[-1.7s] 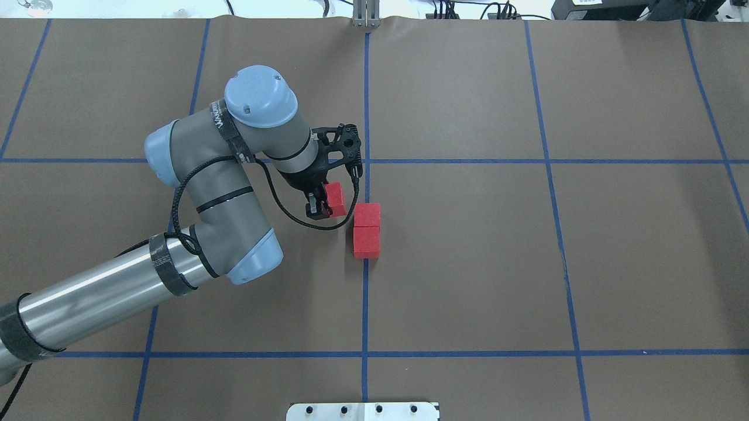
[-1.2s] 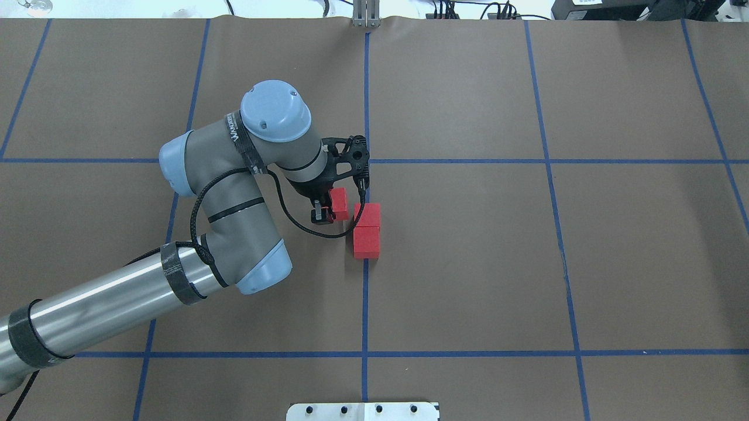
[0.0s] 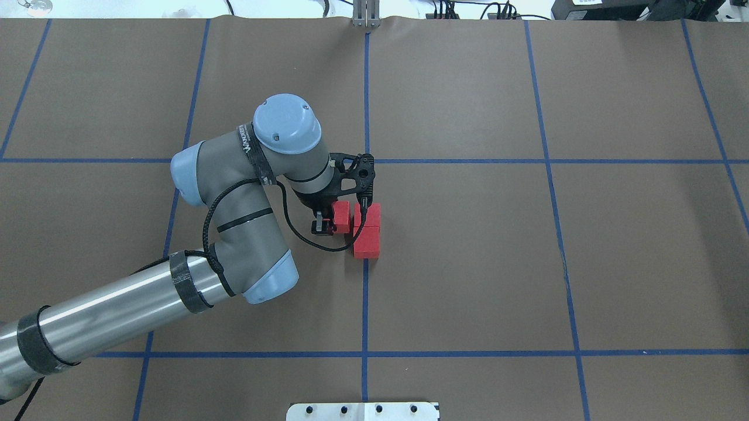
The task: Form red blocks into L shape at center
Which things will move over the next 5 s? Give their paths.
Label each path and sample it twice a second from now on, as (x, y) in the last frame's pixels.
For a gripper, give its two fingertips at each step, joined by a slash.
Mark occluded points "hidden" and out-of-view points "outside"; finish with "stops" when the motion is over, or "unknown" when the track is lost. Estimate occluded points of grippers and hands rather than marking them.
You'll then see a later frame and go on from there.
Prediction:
robot's left gripper: (337, 205)/(335, 229) (338, 208)/(336, 231) (340, 212)/(338, 235) (340, 214)/(339, 237) (342, 215)/(341, 238) (343, 215)/(342, 238) (341, 209)/(341, 242) (343, 201)/(344, 242) (327, 164)/(333, 206) (218, 122)/(236, 155) (28, 133)/(62, 153)

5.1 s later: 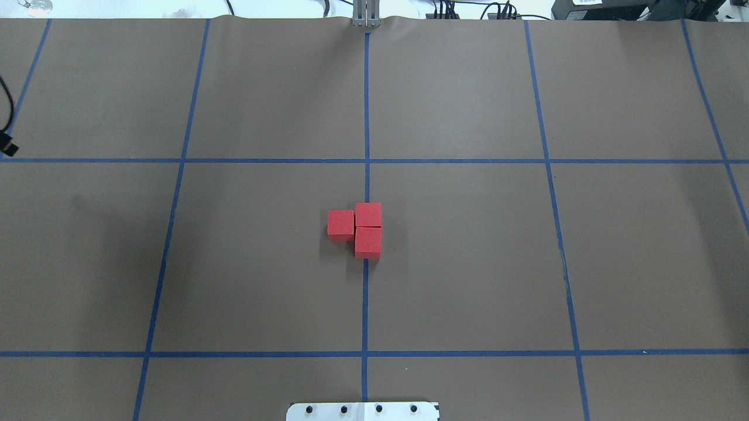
robot's left gripper: outside/(23, 154) outside outside outside stops

